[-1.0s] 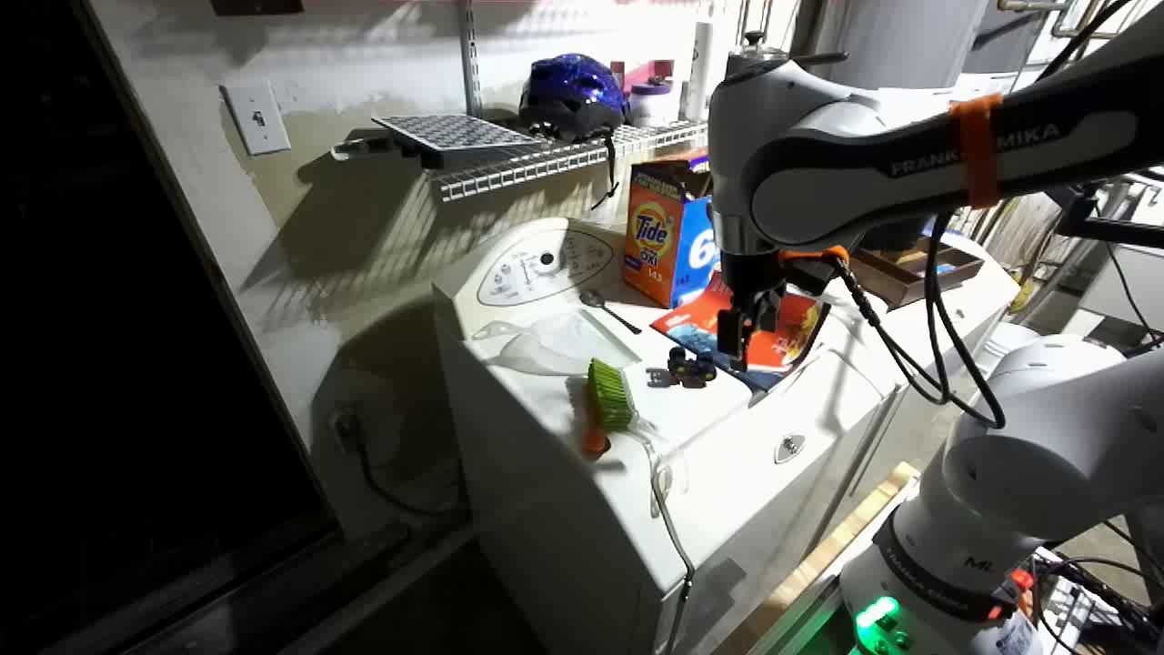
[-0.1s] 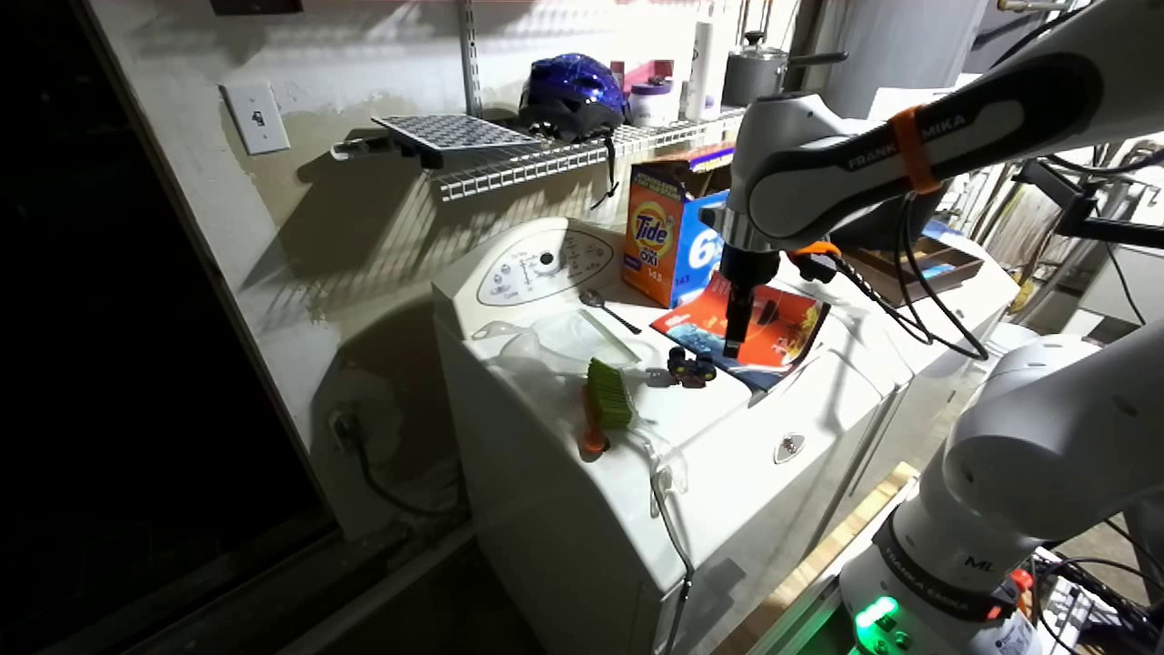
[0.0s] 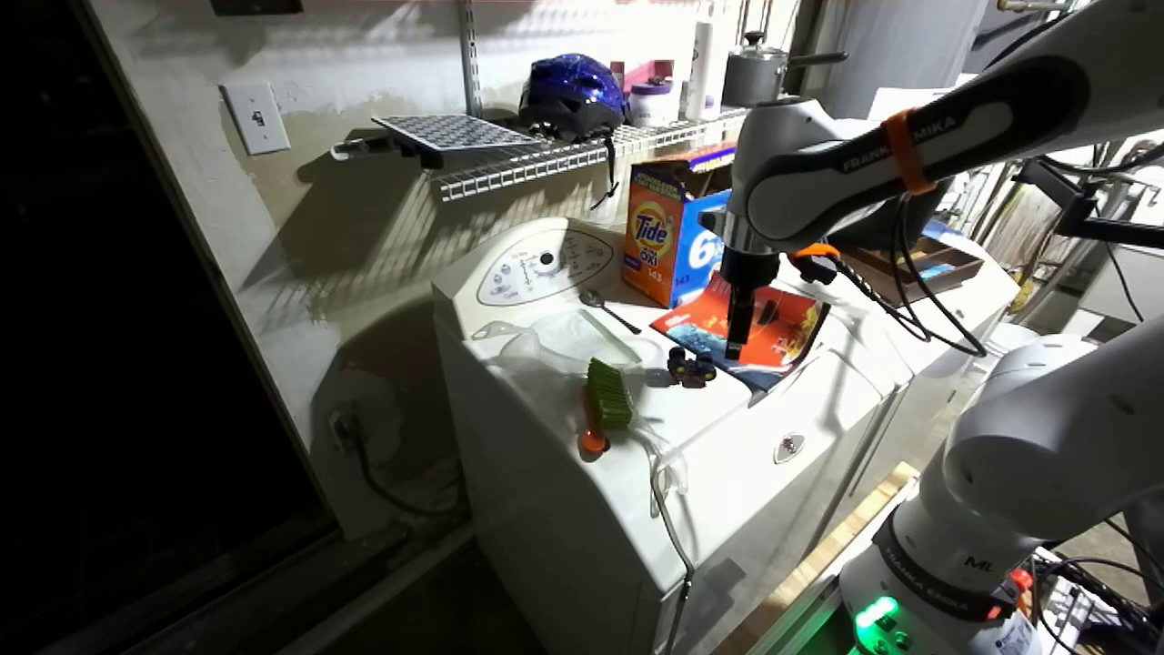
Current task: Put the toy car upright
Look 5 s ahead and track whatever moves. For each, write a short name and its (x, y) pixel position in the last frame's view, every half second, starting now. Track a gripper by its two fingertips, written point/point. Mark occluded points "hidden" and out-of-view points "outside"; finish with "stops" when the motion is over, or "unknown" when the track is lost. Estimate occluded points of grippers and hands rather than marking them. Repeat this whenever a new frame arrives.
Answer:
small dark toy car: (691, 368) (691, 368) (691, 368) (691, 368) (719, 357) (748, 345) (771, 335) (778, 326) (769, 313) (759, 314) hidden
gripper: (735, 325)/(732, 356) (724, 342)/(728, 373) (711, 341)/(713, 372) (703, 353)/(705, 377) (738, 348)/(743, 369) (768, 319)/(775, 339) (770, 315)/(778, 334) (781, 305)/(794, 324) (770, 293)/(785, 313) (756, 299)/(772, 318) (749, 299)/(767, 318)

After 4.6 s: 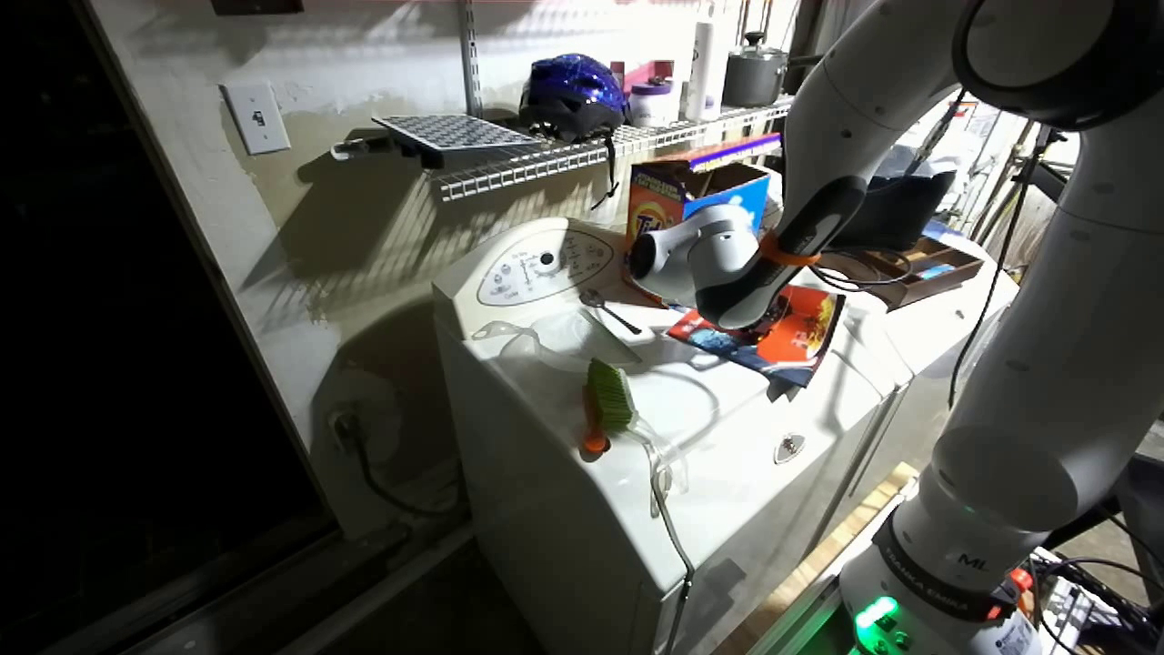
small dark toy car: (757, 315) hidden hidden hidden (726, 329) (720, 333) (706, 341) (698, 350) stops
gripper: (754, 300)/(771, 320) (748, 299)/(766, 318) (738, 301)/(756, 320) (726, 305)/(743, 325) (715, 316)/(729, 337) (707, 321)/(718, 344) (692, 334)/(701, 356) (685, 340)/(690, 363) (678, 339)/(683, 369) (671, 324)/(671, 358) (686, 285)/(682, 317)

